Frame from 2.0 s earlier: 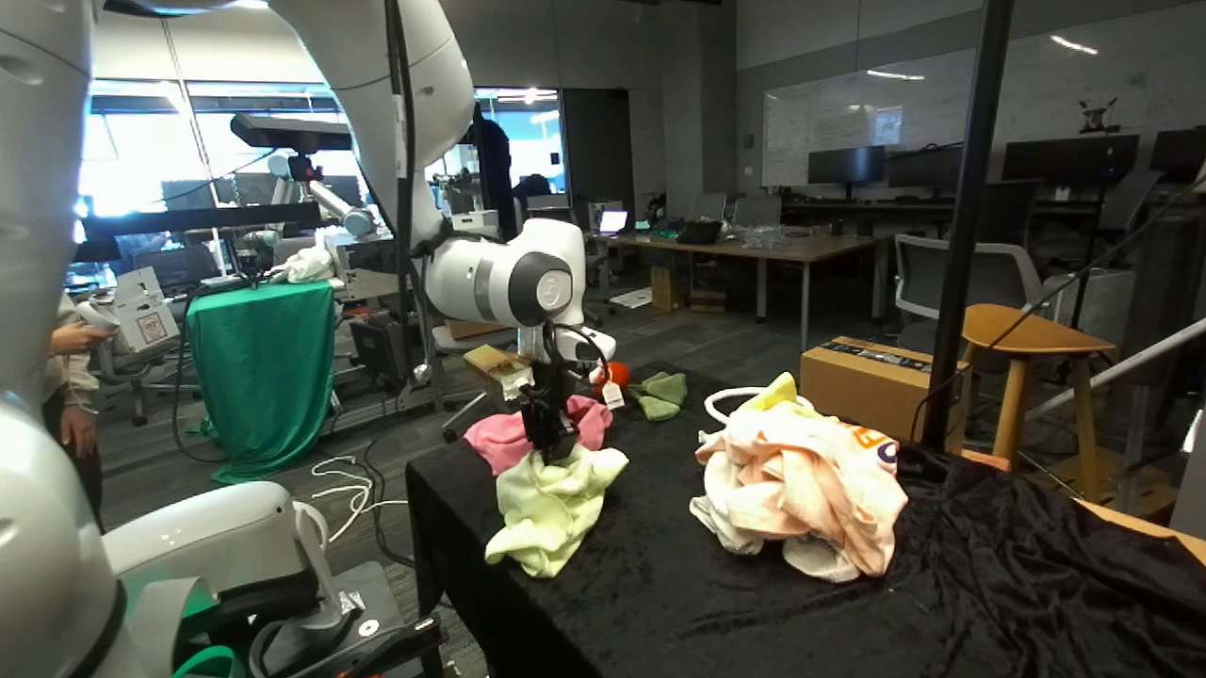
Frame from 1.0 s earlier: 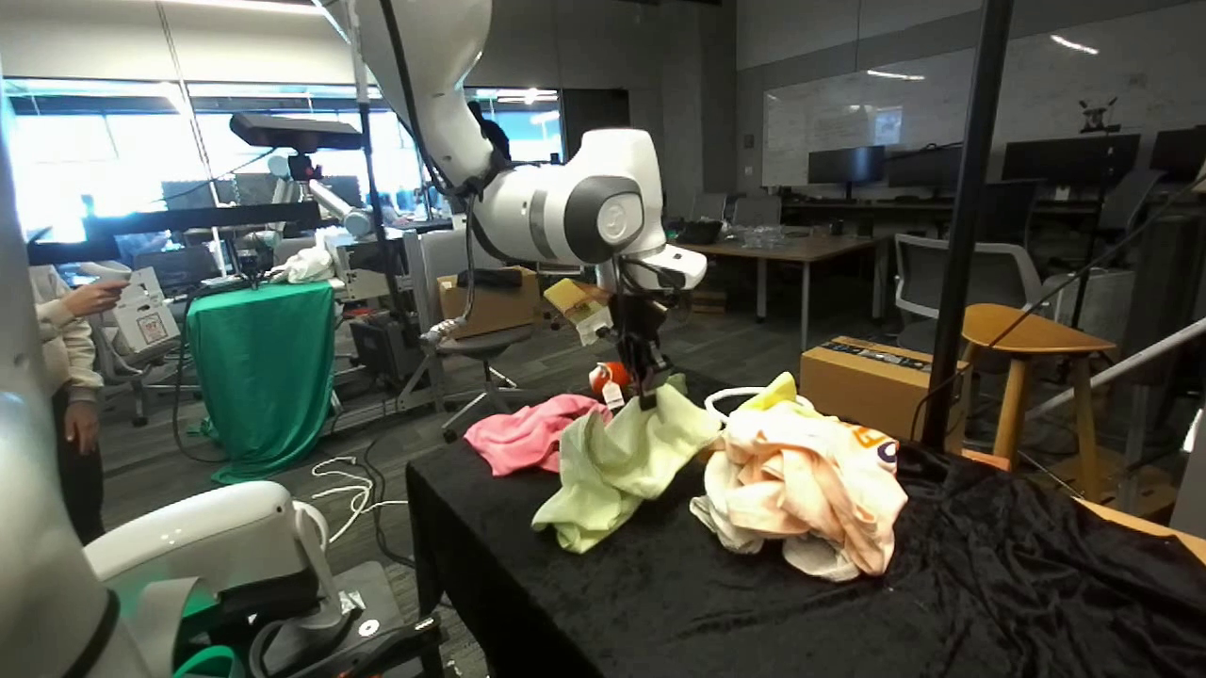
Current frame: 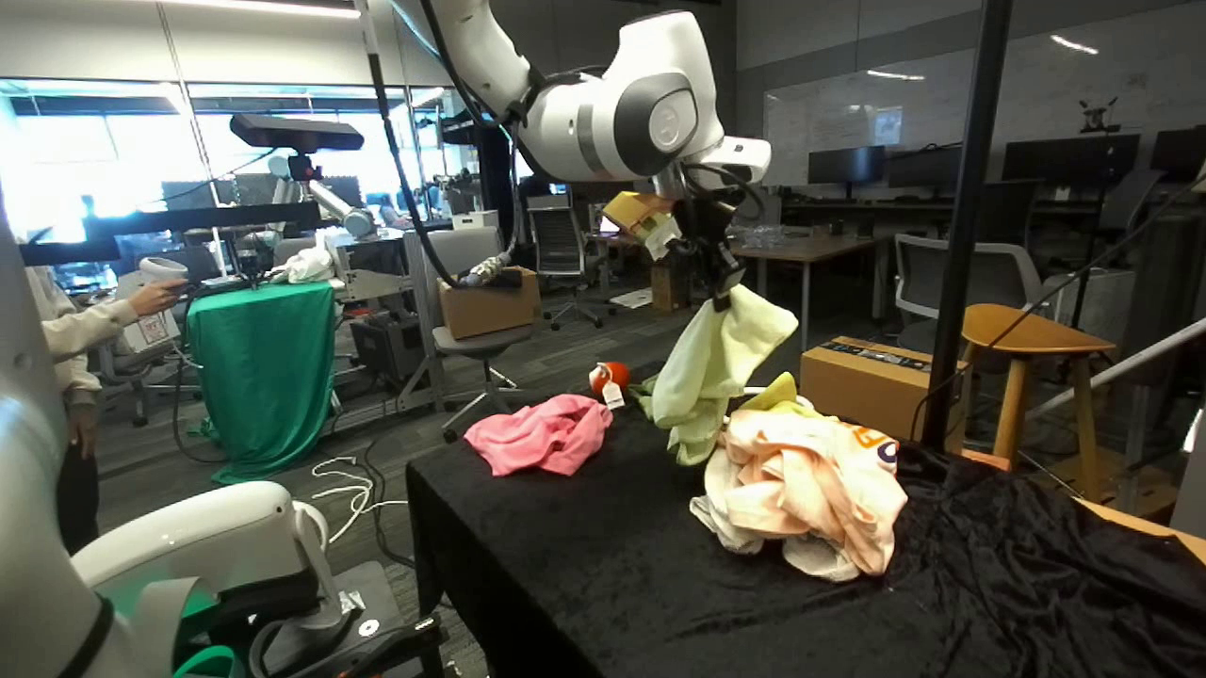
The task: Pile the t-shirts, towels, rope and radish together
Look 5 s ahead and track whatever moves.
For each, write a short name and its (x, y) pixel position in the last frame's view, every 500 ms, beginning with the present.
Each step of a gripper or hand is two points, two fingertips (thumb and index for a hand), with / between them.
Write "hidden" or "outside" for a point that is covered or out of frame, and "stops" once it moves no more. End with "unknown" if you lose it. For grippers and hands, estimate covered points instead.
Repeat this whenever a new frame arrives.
light green towel: (718, 369) (729, 368) (728, 366) (724, 355) (727, 367) (731, 394) stops
human hand (holding controller) on the right: (170, 286)/(188, 286) (176, 293)/(195, 293) (174, 289)/(193, 291) (176, 294)/(194, 296) (178, 299)/(197, 300) (171, 299)/(190, 301) (148, 290)/(166, 292) (134, 286)/(152, 288) (147, 287)/(165, 289) (166, 287)/(185, 291) (183, 289)/(202, 293)
gripper: (723, 308)/(720, 307) (739, 308)/(737, 306) (735, 305)/(733, 304) (726, 292)/(725, 290) (728, 308)/(726, 306) (737, 327)/(725, 311) (739, 337)/(712, 307) (710, 357)/(675, 333) (670, 367)/(629, 351) (634, 359)/(590, 350) (618, 352)/(574, 345)

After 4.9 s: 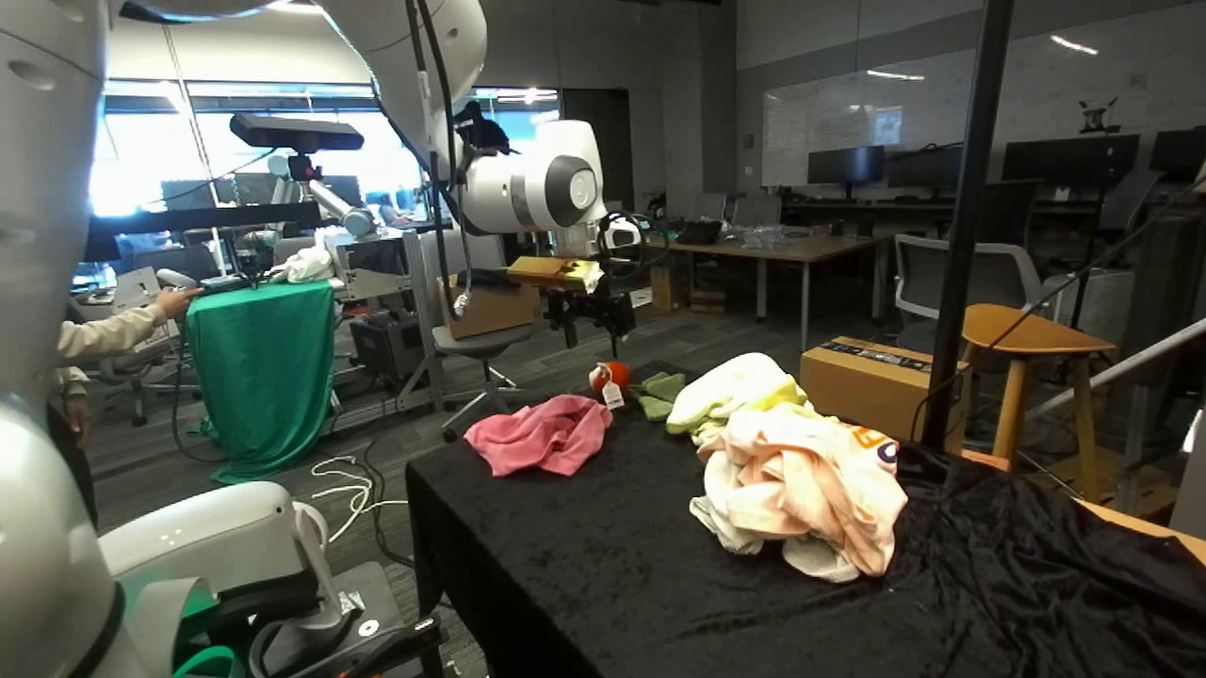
human hand (holding controller) on the right: (183, 288)/(202, 292) (187, 294)/(204, 296) (195, 298)/(212, 300) (192, 299)/(208, 302) (189, 299)/(204, 303) (194, 299)/(210, 302) (205, 304)/(222, 306) (214, 308)/(231, 311) (220, 315)/(237, 318) (220, 322)/(234, 327) outside
gripper: (618, 353)/(575, 345) (619, 357)/(576, 351) (616, 362)/(573, 356) (622, 358)/(580, 352) (610, 363)/(569, 357) (604, 363)/(564, 357) (608, 358)/(568, 354) (610, 359)/(572, 356) (619, 361)/(581, 358) (635, 375)/(598, 372) (639, 376)/(618, 375)

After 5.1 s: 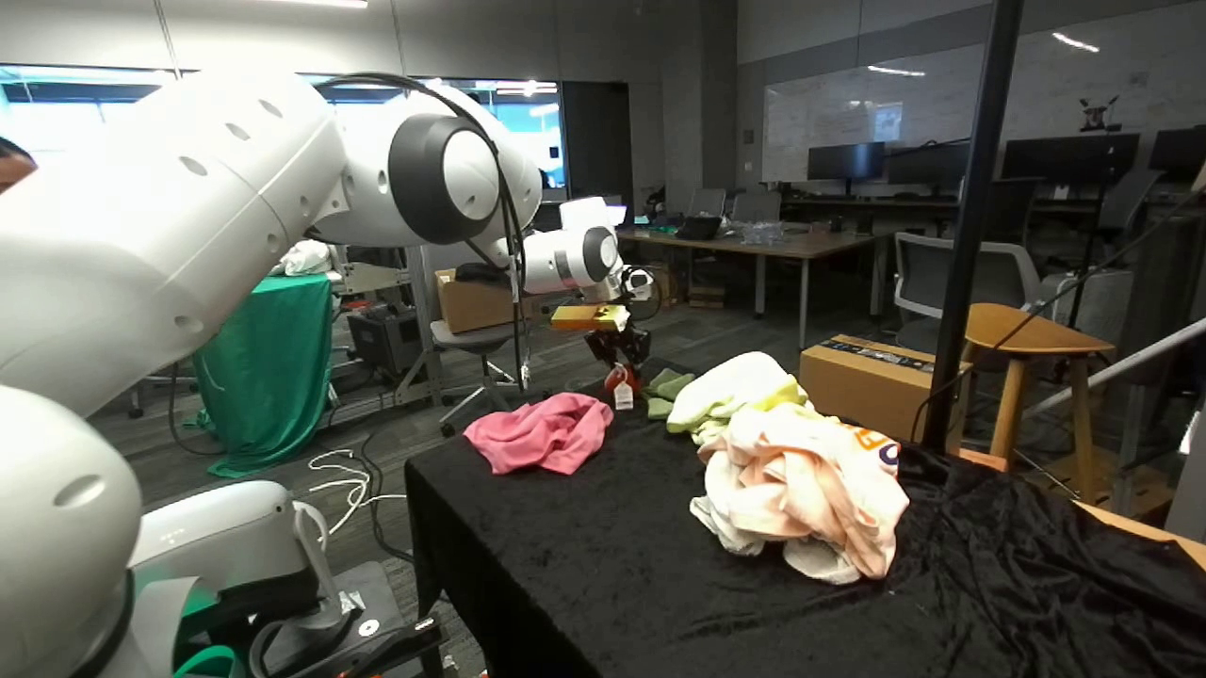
red plush radish with green leaves: (646, 388) (652, 388) (657, 376) (692, 380) (736, 389) (768, 406) (766, 416) stops
human hand (holding controller) on the right: outside outside outside outside outside (147, 344)/(167, 350) (143, 340)/(164, 345) (138, 324)/(158, 328) (134, 303)/(153, 307) (130, 289)/(148, 293) (128, 303)/(145, 311)
gripper: (638, 376)/(620, 375) (638, 372)/(633, 372) (646, 356)/(640, 356) (683, 337)/(677, 337) (742, 360)/(735, 359) (774, 408)/(766, 406) (770, 424)/(763, 423) (772, 427)/(748, 420) (782, 405)/(730, 394) (764, 371)/(713, 363) (688, 378)/(641, 372)

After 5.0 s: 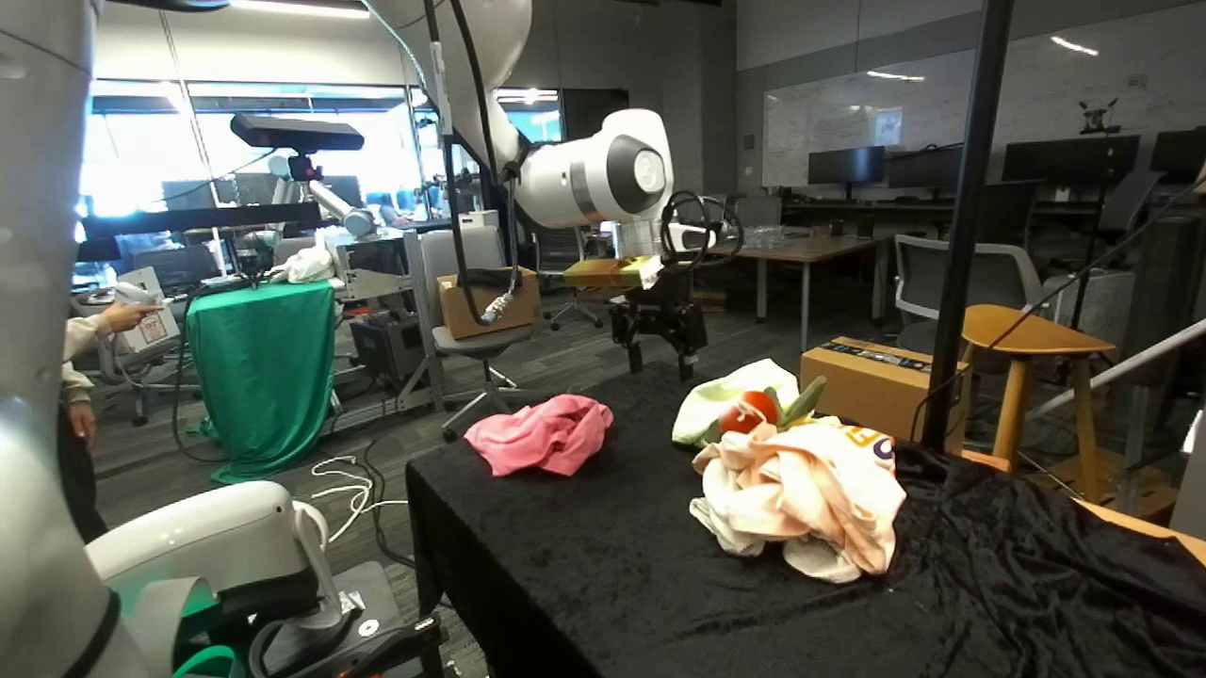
pink towel: (541, 435) (541, 435) (541, 435) (541, 435) (541, 435) (539, 437) (539, 437) (540, 435) (568, 410) (619, 376) (684, 350)
human hand (holding controller) on the right: (128, 303)/(145, 311) (142, 309)/(161, 313) (151, 315)/(170, 316) (150, 315)/(169, 316) (149, 315)/(168, 316) (149, 319)/(168, 321) (149, 320)/(168, 324) (147, 309)/(166, 312) (142, 282)/(160, 286) (142, 270)/(160, 275) (143, 286)/(162, 290)
gripper: (688, 378)/(641, 372) (619, 404)/(578, 397) (595, 414)/(558, 405) (597, 421)/(561, 410) (593, 426)/(559, 414) (574, 425)/(542, 410) (568, 431)/(542, 419) (561, 428)/(554, 424) (571, 405)/(568, 403) (618, 344)/(615, 342) (674, 324)/(671, 322)

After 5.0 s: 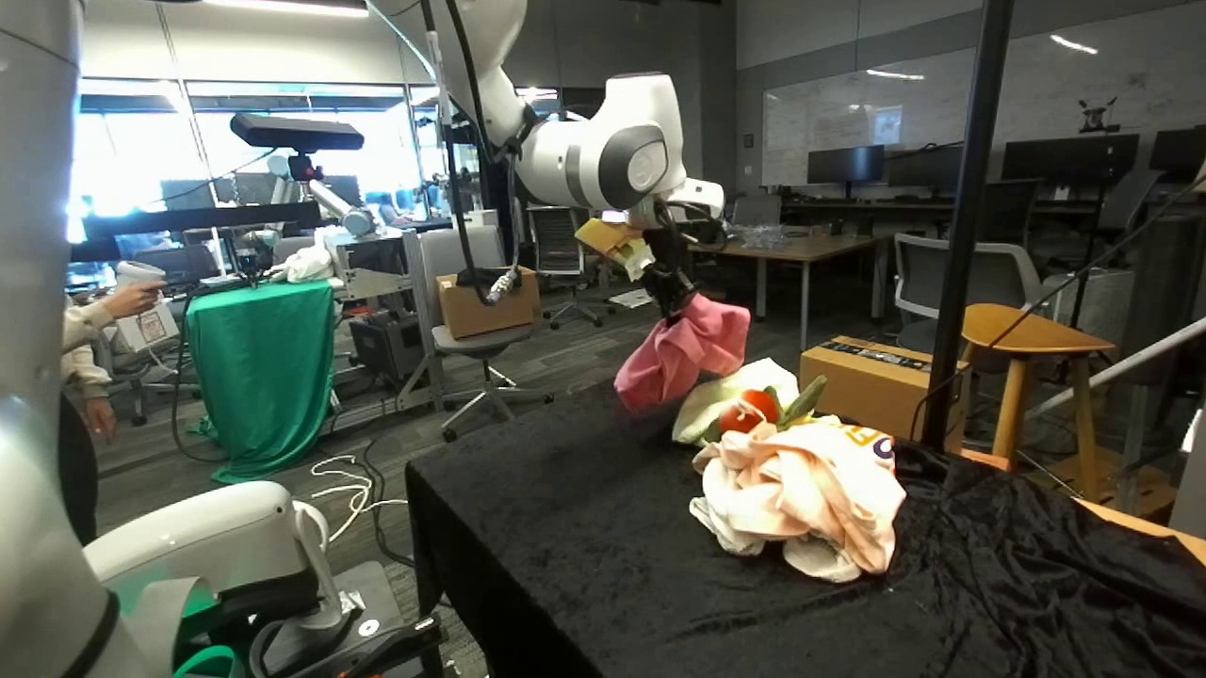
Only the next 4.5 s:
pink towel: (684, 350) (725, 366) (754, 382) (763, 391) (771, 400) stops
human hand (holding controller) on the right: (143, 286)/(162, 290) (136, 308)/(155, 309) (139, 316)/(158, 318) (132, 325)/(151, 327) (134, 327)/(152, 329) (123, 306)/(143, 310) outside (28, 181)/(49, 190) outside outside
gripper: (674, 324)/(671, 322) (719, 337)/(716, 335) (755, 361)/(752, 359) (775, 375)/(772, 373) (798, 392)/(794, 387) (809, 405)/(785, 381) (825, 377)/(786, 349) (779, 312)/(727, 295) (675, 195)/(616, 192) (627, 177)/(572, 169)

